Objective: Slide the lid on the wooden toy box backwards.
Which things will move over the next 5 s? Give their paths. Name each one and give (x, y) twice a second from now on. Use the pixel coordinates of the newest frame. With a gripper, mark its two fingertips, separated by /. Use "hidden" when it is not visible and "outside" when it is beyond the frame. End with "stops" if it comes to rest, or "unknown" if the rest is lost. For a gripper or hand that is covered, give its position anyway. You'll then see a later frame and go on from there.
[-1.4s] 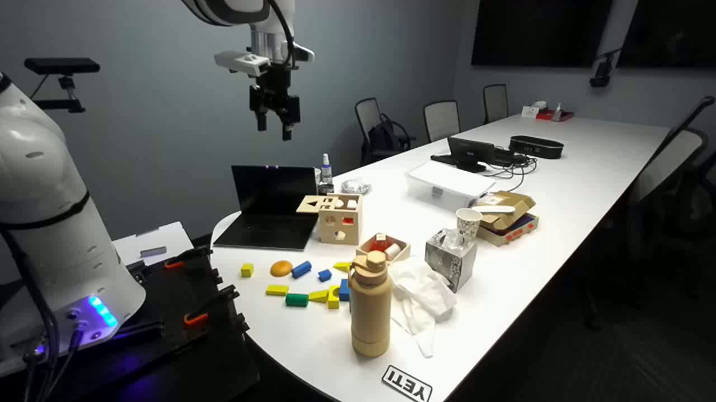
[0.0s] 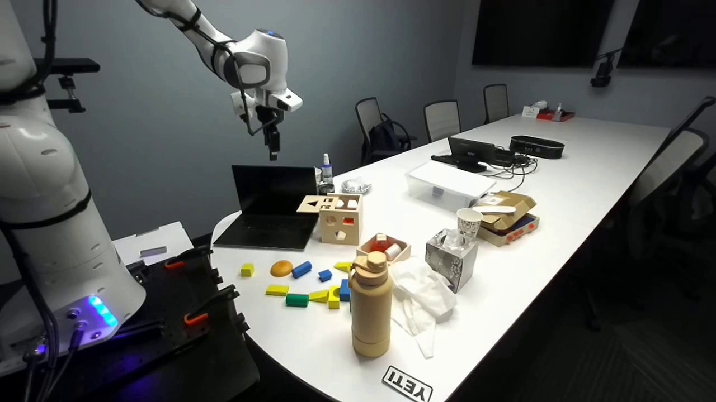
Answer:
wooden lid with shape cutouts: (319, 203) (319, 203) (319, 203) (319, 203) (320, 203) (321, 203) (322, 203) (328, 204) (333, 204) (336, 204) (340, 204)
gripper: (275, 159)/(269, 145) (282, 180)/(281, 166) (285, 190)/(287, 177) (279, 196)/(286, 185) (285, 204)/(293, 193) (295, 209)/(303, 198) (299, 209)/(308, 200) (302, 209)/(312, 201) (307, 208)/(317, 201) (310, 209)/(319, 202) (313, 210)/(323, 203)

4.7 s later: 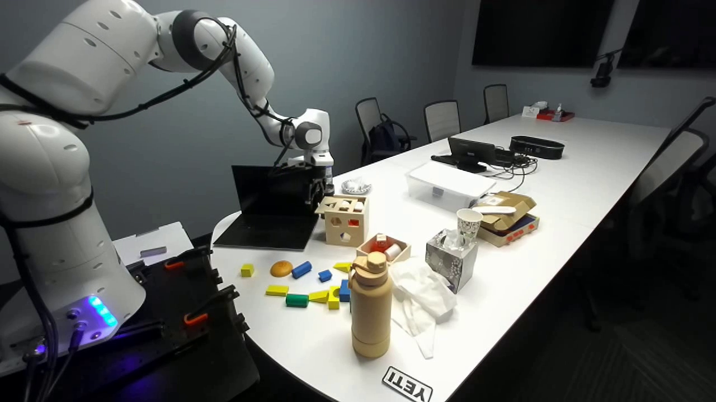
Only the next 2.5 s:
gripper: (310, 209)/(320, 202) (314, 210)/(324, 203) (316, 210)/(326, 203) (317, 208)/(328, 201) (319, 193)/(328, 184) (320, 178)/(327, 168)

